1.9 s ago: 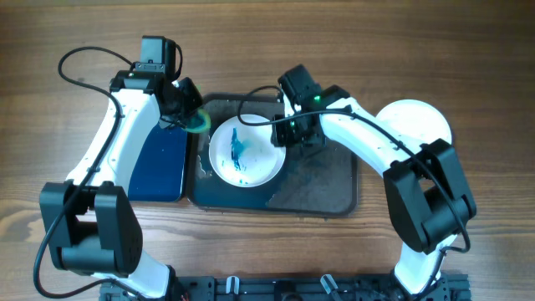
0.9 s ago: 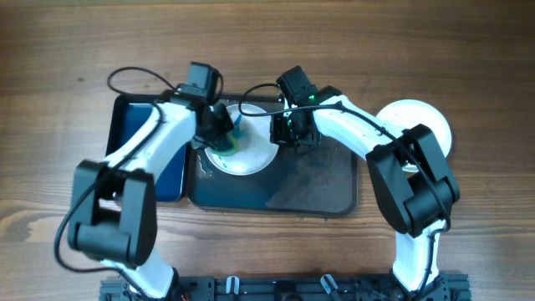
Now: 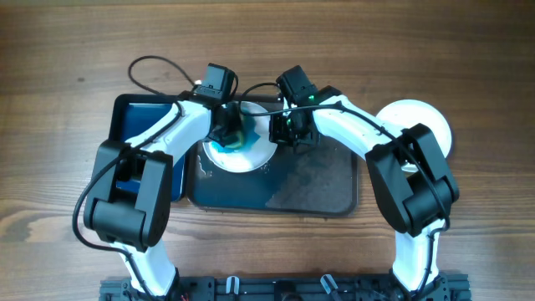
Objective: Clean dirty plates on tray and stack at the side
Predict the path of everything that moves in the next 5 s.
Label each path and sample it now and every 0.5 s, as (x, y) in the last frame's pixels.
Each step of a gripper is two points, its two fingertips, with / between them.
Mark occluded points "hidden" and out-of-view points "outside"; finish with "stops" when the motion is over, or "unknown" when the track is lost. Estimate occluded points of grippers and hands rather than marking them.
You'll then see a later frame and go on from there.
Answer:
white plate with blue stain: (240, 137) (242, 140) (240, 142) (238, 143) (237, 144) (252, 129) (268, 114) (278, 104) (294, 98) (396, 105) (414, 126)
green sponge: (232, 135) (247, 141) (247, 145) (247, 149) (247, 153) (222, 136) (197, 119) (177, 105) (177, 105) (177, 105) (171, 116)
robot's left gripper: (227, 129)/(227, 129) (249, 138)/(249, 138) (244, 144)/(244, 144) (232, 128)/(232, 128) (252, 153)/(252, 153) (214, 107)/(214, 107) (179, 100)/(179, 100) stops
robot's right gripper: (275, 140)/(275, 141) (276, 142)/(276, 142) (274, 143)/(274, 143) (274, 142)/(275, 142) (272, 144)/(272, 144) (275, 145)/(275, 145) (308, 106)/(308, 106) (306, 100)/(307, 100) (317, 109)/(318, 109) (446, 125)/(446, 125) (430, 143)/(447, 159)

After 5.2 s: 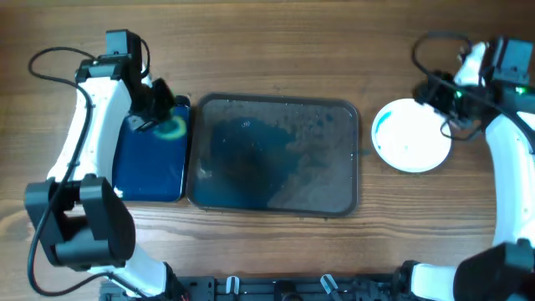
green sponge: (168, 121) (155, 151) stops
robot's left gripper: (168, 115)/(168, 115) (144, 147)/(149, 146) (128, 119)/(168, 103) (130, 117)/(170, 101) (131, 117)/(170, 101) (131, 117)/(170, 101) (131, 117)/(170, 101) (131, 122)/(171, 106) (115, 127)/(162, 119) (126, 156)/(173, 154) (131, 161)/(176, 159)
robot's right gripper: (414, 89)/(438, 103) (380, 84)/(408, 92) (382, 88)/(415, 93) (408, 95)/(463, 90) (404, 73)/(461, 61) (374, 155)/(424, 140) (368, 162)/(414, 147) stops

